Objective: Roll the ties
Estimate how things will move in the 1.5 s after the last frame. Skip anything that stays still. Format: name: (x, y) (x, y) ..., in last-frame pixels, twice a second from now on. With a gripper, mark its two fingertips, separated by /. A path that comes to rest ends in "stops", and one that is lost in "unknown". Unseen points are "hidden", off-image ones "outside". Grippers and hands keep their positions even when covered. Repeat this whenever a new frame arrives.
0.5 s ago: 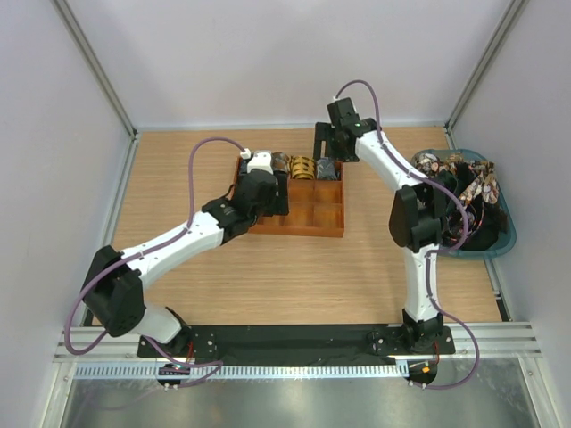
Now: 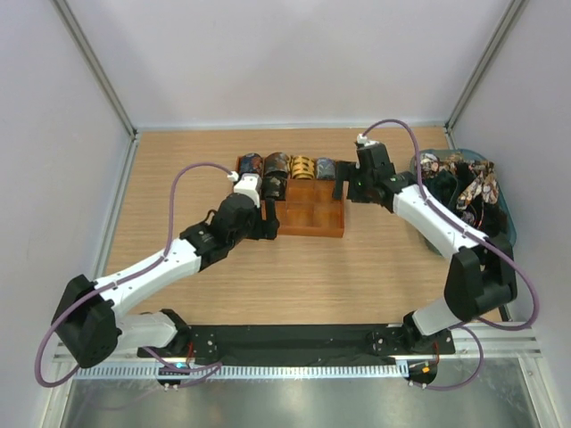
orange compartment tray with rolled ties: (288, 196) (288, 196) (282, 174) (282, 174)
robot's left gripper: (255, 219)/(278, 222) (262, 241)/(281, 244) (253, 210)/(272, 209) (249, 222)/(276, 227)
robot's right gripper: (333, 194)/(360, 196) (331, 250)/(353, 250) (315, 210)/(338, 211) (329, 218)/(358, 215)

